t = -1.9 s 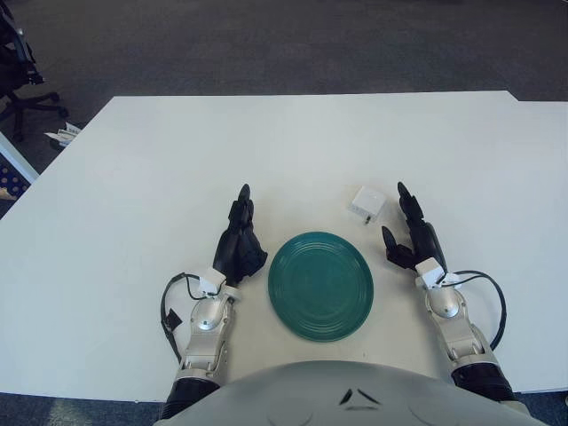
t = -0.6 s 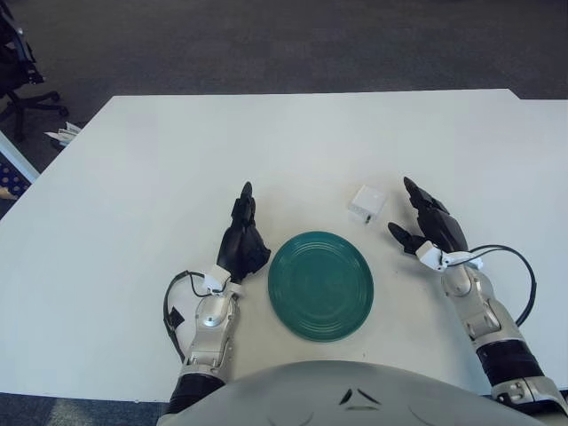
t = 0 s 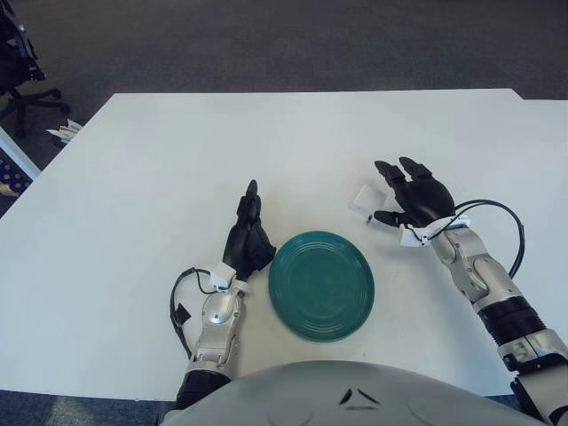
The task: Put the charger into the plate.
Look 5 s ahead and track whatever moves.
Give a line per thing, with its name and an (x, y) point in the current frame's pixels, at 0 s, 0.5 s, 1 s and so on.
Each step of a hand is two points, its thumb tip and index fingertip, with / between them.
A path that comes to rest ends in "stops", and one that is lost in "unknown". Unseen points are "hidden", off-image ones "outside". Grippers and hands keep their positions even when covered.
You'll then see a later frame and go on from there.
right robot hand: (375, 214)/(375, 162) (367, 216)/(361, 165) (359, 209)/(349, 156) (359, 210)/(347, 158) (358, 212)/(345, 160) (357, 214)/(344, 163) (355, 216)/(343, 166) (354, 219)/(343, 171) (353, 223)/(343, 176) (353, 228)/(344, 181) (353, 227)/(345, 181)

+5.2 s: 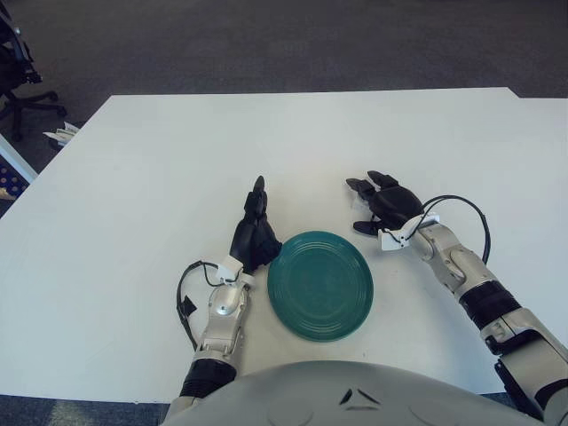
white charger: (370, 202) (376, 198) (380, 194) (395, 188) (401, 187) (405, 186) (409, 186) (415, 186) (419, 185) stops
left robot hand: (280, 244)/(261, 176) (280, 246)/(260, 178) (279, 248)/(258, 180) (277, 251)/(254, 184) (277, 254)/(253, 187) (276, 254)/(250, 187) (272, 252)/(245, 184) (263, 241)/(230, 179) (258, 235)/(226, 177) (255, 231)/(225, 176) (255, 231)/(225, 176)
right robot hand: (353, 225)/(346, 180) (357, 217)/(351, 175) (359, 213)/(354, 172) (372, 201)/(370, 165) (376, 201)/(374, 166) (377, 202)/(376, 168) (379, 201)/(382, 171) (385, 197)/(394, 176) (390, 194)/(399, 178) (394, 192)/(401, 179) (395, 192)/(401, 178)

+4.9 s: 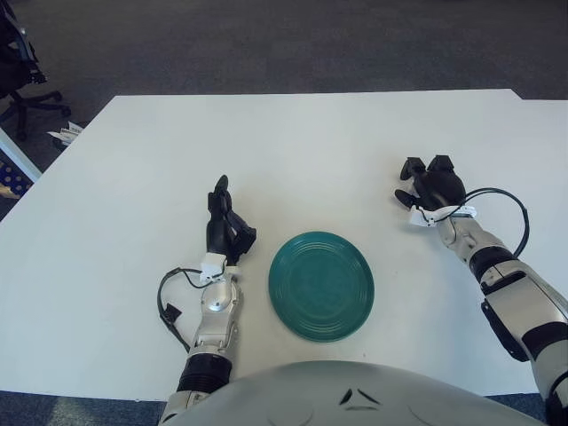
white charger: (422, 185) (417, 183) (415, 183) stops
left robot hand: (255, 231)/(225, 176) (254, 231)/(225, 175) (255, 231)/(227, 174) (255, 231)/(230, 173) (255, 231)/(231, 173) (255, 231)/(231, 174) (255, 231)/(232, 174) (255, 231)/(233, 174) (257, 230)/(235, 174) stops
right robot hand: (395, 192)/(402, 178) (394, 191)/(399, 178) (390, 181)/(395, 167) (387, 172)/(391, 157) (386, 169)/(390, 154) (391, 178)/(394, 161) (397, 186)/(399, 168) (401, 189)/(396, 160) (401, 189)/(392, 154) stops

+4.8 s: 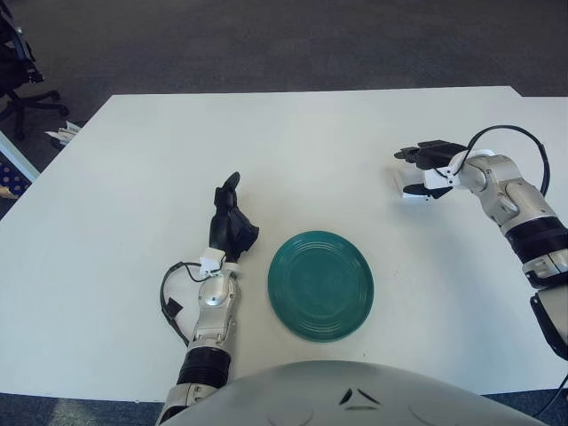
right robot hand: (403, 189)/(394, 155) (402, 188)/(394, 154) (399, 188)/(392, 154) (395, 190)/(390, 158) (393, 195)/(389, 162) (392, 199)/(389, 165) (391, 204)/(389, 169) (392, 205)/(390, 169) (393, 205)/(392, 169) stops

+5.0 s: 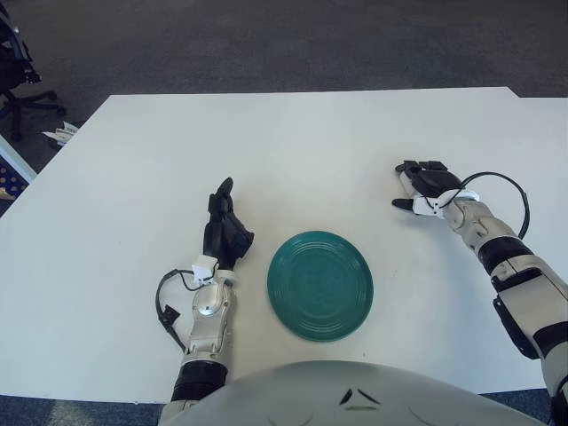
white charger: (418, 183) (421, 183) (423, 183) (425, 184) (425, 184) (424, 184) (424, 162) (424, 135) (422, 130) (414, 134) (377, 161)
right robot hand: (392, 202)/(396, 170) (394, 200)/(398, 174) (396, 198)/(401, 178) (398, 196)/(403, 181) (399, 197)/(402, 182) (400, 199)/(402, 183) (401, 182)/(399, 163) (403, 162)/(395, 138) (400, 157)/(390, 132) (394, 163)/(382, 138) (361, 193)/(343, 165)

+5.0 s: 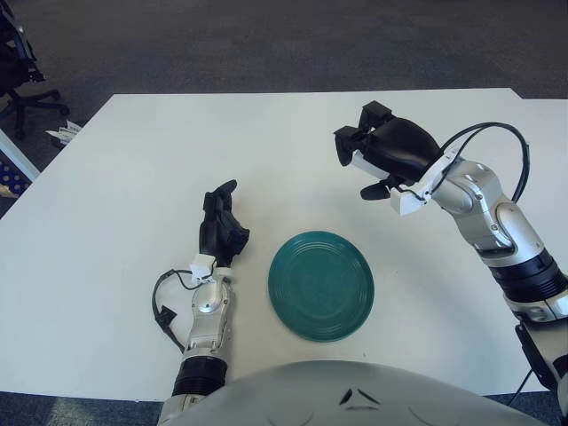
white charger: (377, 161) (353, 180) (340, 212) (330, 241) (330, 254) (328, 264) (330, 268) (335, 277) (337, 284) stops
left robot hand: (248, 232)/(235, 180) (249, 230)/(236, 178) (250, 230)/(230, 176) (250, 230)/(225, 174) (252, 229)/(226, 174) (253, 228)/(230, 173) (254, 228)/(230, 173) (253, 227)/(228, 173) (254, 227)/(227, 173) (255, 228)/(228, 173) (259, 229)/(231, 172)
right robot hand: (361, 193)/(343, 165) (342, 215)/(320, 187) (332, 255)/(307, 223) (325, 290)/(296, 254) (324, 307)/(296, 267) (326, 318)/(295, 281) (328, 320)/(298, 283) (329, 318)/(291, 271) (326, 308)/(274, 246) (320, 299)/(269, 231) (333, 245)/(301, 183)

